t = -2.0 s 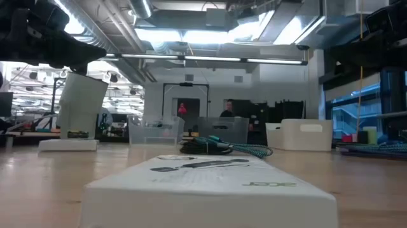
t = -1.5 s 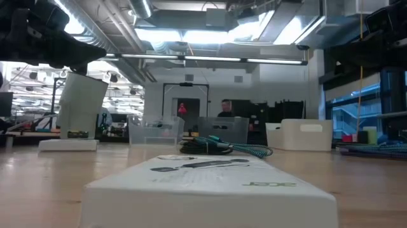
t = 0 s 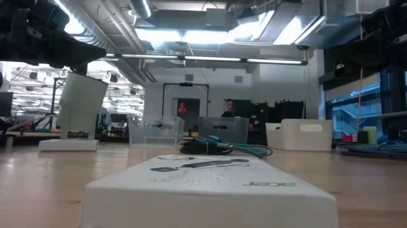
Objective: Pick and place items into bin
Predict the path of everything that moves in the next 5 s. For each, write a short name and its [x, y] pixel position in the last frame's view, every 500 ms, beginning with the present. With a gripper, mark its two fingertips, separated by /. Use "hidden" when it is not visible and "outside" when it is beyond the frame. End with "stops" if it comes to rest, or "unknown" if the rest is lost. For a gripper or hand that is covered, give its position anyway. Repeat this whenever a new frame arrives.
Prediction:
teal braided cable: [234, 147] [234, 147] [234, 147] [234, 147] [234, 147] [234, 147] [234, 147] [234, 147] [235, 146] [241, 142] [239, 106]
robot's right gripper: [330, 52]/[329, 52] [319, 59]/[319, 59] [321, 50]/[321, 50] [310, 23]/[310, 23] [243, 46]/[243, 46] [212, 66]/[213, 66] [230, 99]/[234, 102] [237, 132]/[244, 133] [246, 158]/[250, 156] [253, 156]/[253, 155] [250, 112]/[251, 112]

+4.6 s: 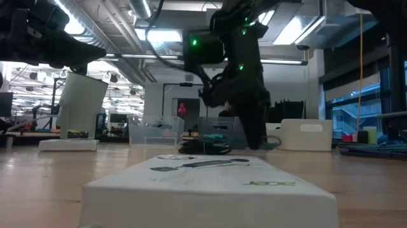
teal braided cable: [242, 141] [238, 97] [232, 63] [218, 50] [208, 52] [214, 70] [217, 96] [222, 122] [223, 129] hidden hidden
robot's right gripper: [256, 150]/[256, 149] [248, 101]/[248, 101] [234, 66]/[235, 66] [223, 60]/[223, 61] [199, 53]/[200, 54] [208, 78]/[208, 78] [214, 102]/[215, 103] [220, 120]/[221, 120] [221, 127]/[224, 128] [222, 127]/[225, 128] [213, 108]/[217, 109]

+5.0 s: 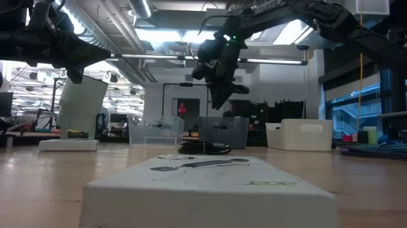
robot's left gripper: [111, 56]/[111, 56] [111, 56]/[111, 56] [107, 57]/[107, 57] [107, 56]/[107, 56] [129, 58]/[129, 58] [112, 94]/[112, 94] [78, 127]/[78, 127] [84, 145]/[84, 145] [84, 134]/[84, 134] [91, 98]/[91, 98] [56, 107]/[60, 107]
robot's right gripper: [213, 108]/[217, 109] [213, 96]/[216, 97] [215, 42]/[215, 42] [232, 37]/[232, 38] [255, 73]/[255, 73] [257, 75]/[257, 75] [238, 68]/[238, 68] [231, 67]/[231, 67] [231, 67]/[231, 67] [192, 55]/[192, 55] [140, 81]/[144, 87]

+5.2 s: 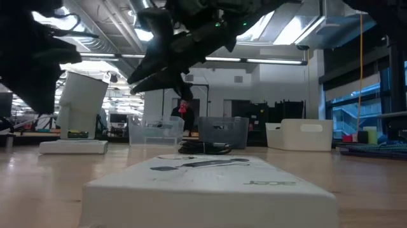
white adapter box: [74, 147] [74, 147] [74, 147] [74, 147] [80, 146] [86, 146] [86, 146] [86, 146] [87, 146] [89, 146] [89, 141]
robot's left gripper: [42, 114]/[49, 114] [50, 118]/[59, 117] [51, 126]/[52, 128] [54, 138]/[54, 141] [50, 142]/[46, 146] [53, 140]/[51, 143] [69, 123]/[69, 124] [65, 134]/[65, 135] [63, 139]/[63, 140] [64, 140]/[64, 142] [61, 142]/[61, 143]
robot's right gripper: [128, 83]/[133, 91] [107, 104]/[113, 112] [115, 109]/[121, 116] [115, 109]/[121, 116] [109, 114]/[115, 122] [108, 113]/[122, 127] [109, 114]/[122, 127] [111, 115]/[124, 128] [111, 134]/[125, 146] [108, 129]/[122, 143] [108, 131]/[123, 145]

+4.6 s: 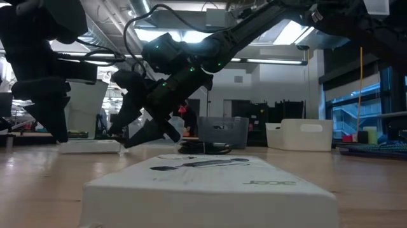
white adapter box: [90, 146] [88, 140] [91, 136] [93, 131] [99, 129] [121, 98] [156, 76] [157, 107] [156, 122] [155, 129] [156, 130]
robot's left gripper: [63, 141]/[63, 142] [61, 142]/[61, 143] [64, 141]/[65, 142] [69, 138]/[70, 139] [78, 102]/[80, 101] [74, 82]/[73, 79] [77, 81]/[74, 80] [83, 79]/[80, 79] stops
robot's right gripper: [110, 132]/[125, 145] [105, 127]/[120, 142] [99, 121]/[111, 134] [105, 124]/[108, 128] [111, 120]/[114, 123] [131, 87]/[133, 90] [161, 68]/[164, 71] [162, 102]/[165, 104] [161, 109]/[164, 111] [159, 107]/[166, 112] [160, 96]/[167, 101]

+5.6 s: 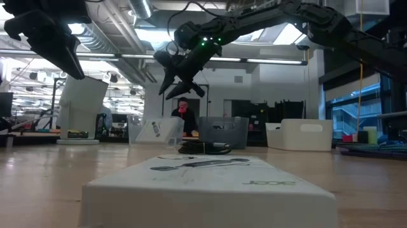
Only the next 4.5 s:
robot's left gripper: [83, 79]/[80, 79] [88, 79]/[87, 79] [125, 65]/[127, 64] [149, 70]/[150, 70] [159, 76]/[160, 76] [165, 91]/[163, 92] [168, 104]/[162, 105] [169, 111]/[160, 111] [166, 123]/[158, 123] [159, 126]/[154, 126]
robot's right gripper: [159, 93]/[165, 98] [156, 89]/[161, 94] [195, 104]/[199, 107] [212, 73]/[212, 73] [248, 63]/[248, 64] [264, 75]/[264, 76] [266, 83]/[267, 83] stops

